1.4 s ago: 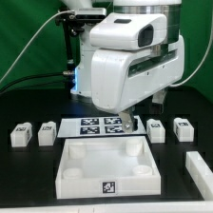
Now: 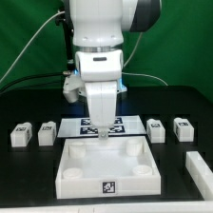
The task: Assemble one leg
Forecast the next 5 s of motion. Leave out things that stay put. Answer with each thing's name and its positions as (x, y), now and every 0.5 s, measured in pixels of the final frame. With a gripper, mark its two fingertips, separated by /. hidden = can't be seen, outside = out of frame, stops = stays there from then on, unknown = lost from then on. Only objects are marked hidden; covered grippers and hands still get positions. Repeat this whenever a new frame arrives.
white square tabletop: (108, 167) (108, 167) (108, 167) (109, 168) (118, 172) (127, 175) (135, 177) (144, 178) (149, 179) stops
gripper: (103, 136)/(101, 122) (104, 152)/(103, 136) (103, 147)/(103, 141) (103, 145)/(103, 144) (102, 147)/(102, 145) (128, 155)/(127, 153) (139, 159)/(139, 157) (139, 161)/(138, 155) (140, 167)/(137, 151) (139, 167)/(136, 151) (147, 140)/(152, 127)

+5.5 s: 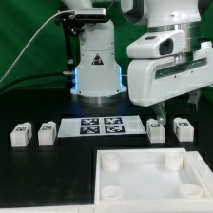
white table leg with tags: (184, 129) (184, 129) (184, 129) (184, 129) (184, 129) (184, 129) (187, 129) (188, 129) (185, 124) (177, 103) (174, 93)
gripper: (167, 122)/(190, 113) (170, 120)/(202, 114) (177, 121)/(209, 117) (175, 119)/(206, 116) (174, 122)/(204, 121) (175, 128)/(203, 128) (180, 129)/(198, 129) (182, 129)/(195, 129) (181, 129)/(194, 128) (170, 107)/(185, 104) (165, 89)/(182, 87)

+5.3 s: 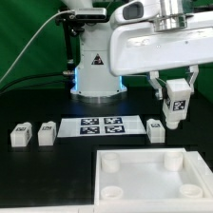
white square tabletop: (149, 179) (149, 179) (149, 179) (149, 179) (149, 179) (148, 179) (145, 178) stops
white table leg with tags: (176, 103) (202, 89) (197, 115) (195, 138) (192, 160) (193, 164) (190, 169) stops
gripper: (167, 96)/(184, 93) (188, 82)/(208, 79) (184, 106)/(203, 103) (185, 132)/(206, 130) (179, 152)/(199, 149) (181, 157)/(200, 154) (178, 163)/(197, 160) (167, 167)/(206, 161) (166, 167)/(208, 161) (169, 153)/(211, 145) (171, 159)/outside

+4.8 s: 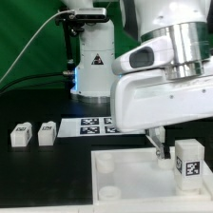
white square tabletop: (145, 178) (146, 178) (148, 177) (150, 178) stops
white table leg with tags: (189, 169) (189, 168) (190, 168) (191, 169) (193, 170) (193, 170) (193, 170) (193, 170) (194, 171) stops
gripper: (170, 158)/outside (171, 160)/outside (180, 162)/(202, 156) (180, 163)/(202, 161) (187, 159)/(203, 167) (184, 157)/(208, 170) (175, 156)/outside (172, 167)/outside (182, 164)/(205, 164) (184, 161)/(200, 168) (184, 161)/(190, 170)

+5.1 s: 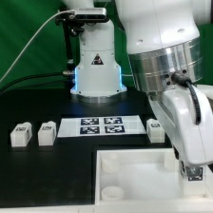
gripper: (184, 161)/(190, 170) (174, 159)/(211, 171) (174, 164)/outside (184, 164)/(207, 164) (185, 160)/(200, 167) (193, 158)/(202, 171) (176, 160)/outside (173, 165)/outside (185, 165)/(208, 165) (186, 162)/(205, 168) (194, 162)/(198, 173)

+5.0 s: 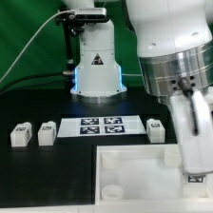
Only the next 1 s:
white square tabletop: (150, 176) (147, 172) (146, 178)
white table leg with tags: (195, 174) (190, 173) (188, 174)
gripper: (194, 162)/(198, 173) (196, 161)/(193, 173) (200, 151)/(196, 174)

